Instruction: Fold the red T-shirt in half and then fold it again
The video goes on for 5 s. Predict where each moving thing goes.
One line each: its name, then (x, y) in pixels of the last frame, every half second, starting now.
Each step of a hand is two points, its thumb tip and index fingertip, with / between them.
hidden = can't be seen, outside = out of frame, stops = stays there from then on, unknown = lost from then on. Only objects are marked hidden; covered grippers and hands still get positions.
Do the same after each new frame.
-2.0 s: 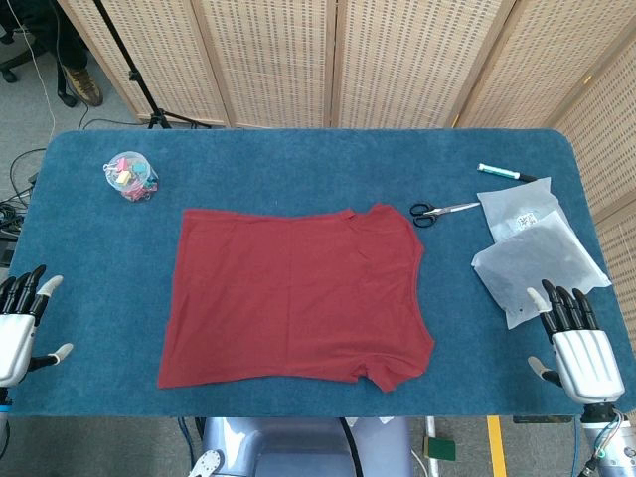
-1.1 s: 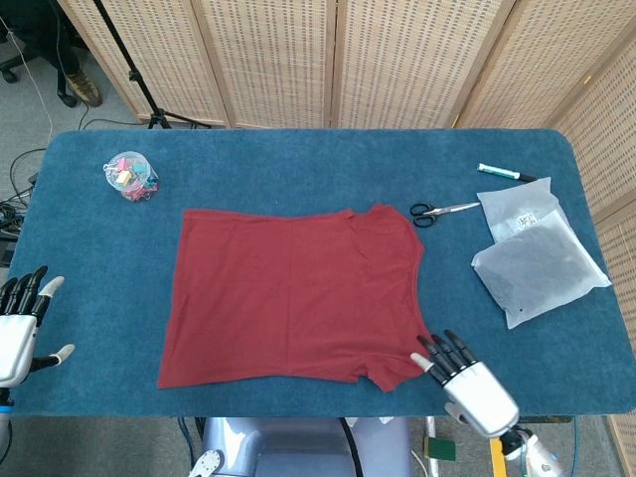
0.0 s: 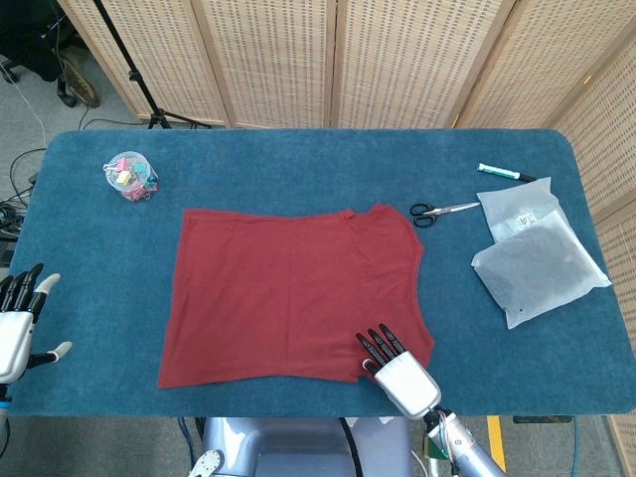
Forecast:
left robot hand: (71, 343)/(59, 275) (72, 344)/(60, 275) (84, 351)/(80, 285) (123, 378)/(134, 326) (150, 396)/(161, 361) (159, 392)/(170, 358) (165, 387)/(176, 353) (169, 381)/(180, 348) (173, 377)/(184, 345) (175, 375)/(183, 352) (174, 372)/(176, 364)
right robot hand: (378, 379)/(365, 366) (377, 374)/(370, 366) (376, 370)/(370, 364) (377, 368)/(372, 364) (377, 368)/(372, 363) (379, 368)/(375, 363) (382, 367)/(378, 362) stops

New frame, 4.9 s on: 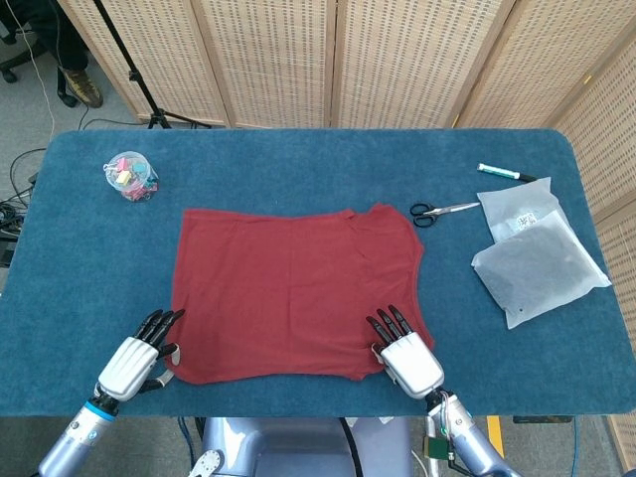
red T-shirt: (298, 296) (298, 296) (298, 297) (296, 307) (293, 327) (291, 340) (291, 345) (291, 341) (295, 317) (294, 309) (293, 303)
left robot hand: (174, 372)/(176, 364) (175, 372)/(176, 365) (172, 377)/(173, 370) (169, 397)/(170, 390) (161, 420)/(163, 413) (157, 435)/(159, 428) (159, 432)/(161, 425) (164, 404)/(166, 397) (167, 335)/(169, 326) (178, 296)/(179, 288) (177, 288)/(178, 280)
right robot hand: (385, 366)/(381, 361) (385, 366)/(381, 362) (380, 375)/(376, 370) (368, 404)/(364, 400) (368, 433)/(364, 430) (374, 449)/(369, 444) (376, 445)/(371, 439) (382, 415)/(378, 407) (375, 350)/(371, 343) (359, 307)/(355, 300) (366, 282)/(363, 276)

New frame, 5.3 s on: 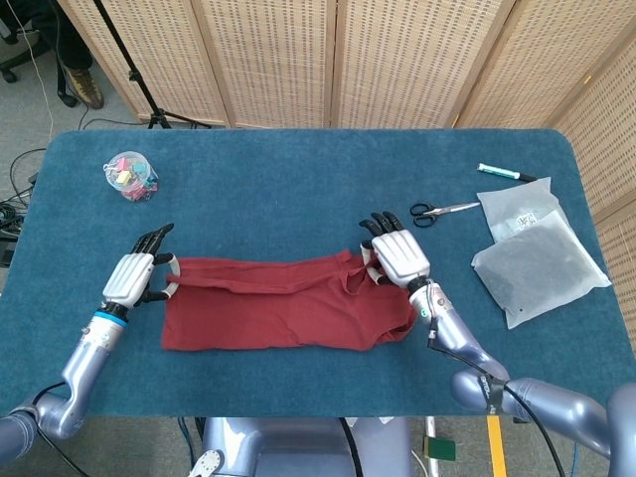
left robot hand: (177, 283)/(178, 275) (177, 280)/(178, 272) (177, 276)/(178, 267) (176, 271)/(177, 244) (173, 270)/(173, 227) (167, 273)/(167, 229) (155, 284)/(155, 240) (149, 283)/(151, 239) (165, 271)/(171, 235) (184, 272)/(191, 247) (186, 274)/(193, 252)
right robot hand: (370, 268)/(367, 262) (376, 258)/(373, 252) (377, 253)/(374, 246) (379, 254)/(372, 234) (386, 256)/(375, 212) (404, 267)/(392, 203) (445, 306)/(433, 239) (476, 338)/(475, 268) (483, 344)/(487, 274) stops

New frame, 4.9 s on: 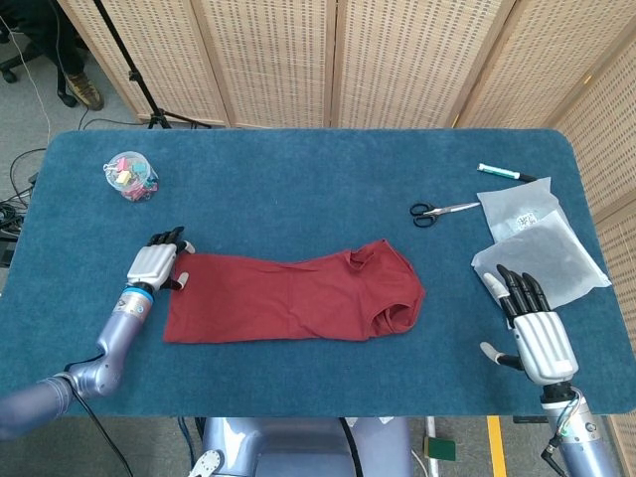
red T-shirt: (295, 295) (295, 295) (295, 295) (296, 297) (296, 297) (266, 289) (194, 276) (165, 273) (168, 273) (190, 273) (215, 272)
left robot hand: (186, 273)/(193, 251) (187, 275)/(193, 254) (187, 276)/(192, 255) (187, 277)/(188, 268) (185, 274)/(186, 266) (153, 263)/(154, 255) (78, 251)/(78, 242) (49, 249)/(48, 241) (72, 247)/(73, 237) (129, 244)/(132, 233) (184, 239)/(188, 229)

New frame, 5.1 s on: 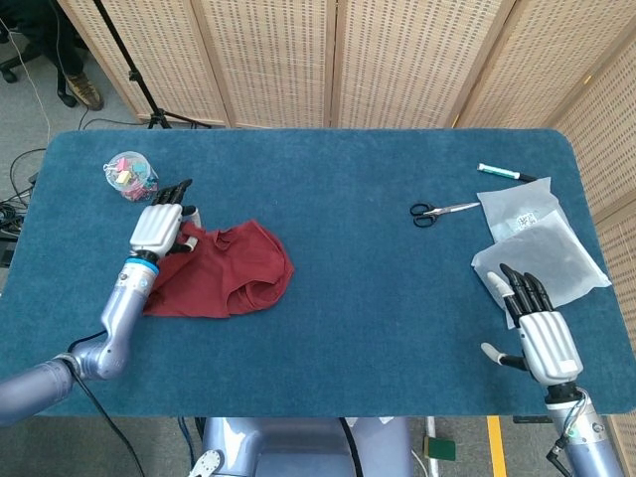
left robot hand: (195, 238)/(199, 229) (217, 234)/(220, 224) (234, 246)/(236, 187) (207, 253)/(209, 192) (178, 287)/(188, 233) (176, 304)/(187, 280) (184, 299)/(192, 282) (190, 294)/(196, 282) (189, 291)/(194, 284) (195, 286)/(200, 280) (216, 293)/(222, 287)

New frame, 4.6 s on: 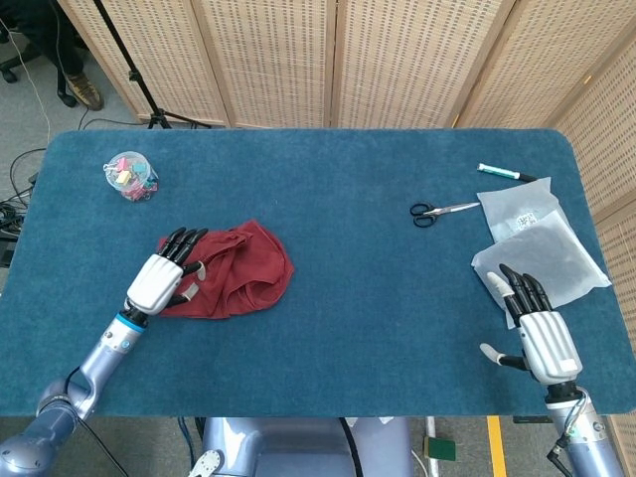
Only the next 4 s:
left robot hand: (197, 285)/(202, 279) (221, 295)/(227, 289) (242, 303)/(252, 291) (252, 307)/(272, 259) (238, 290)/(248, 235) (245, 285)/(255, 229) (247, 280)/(255, 224) (228, 275)/(233, 216) (201, 271)/(203, 210)

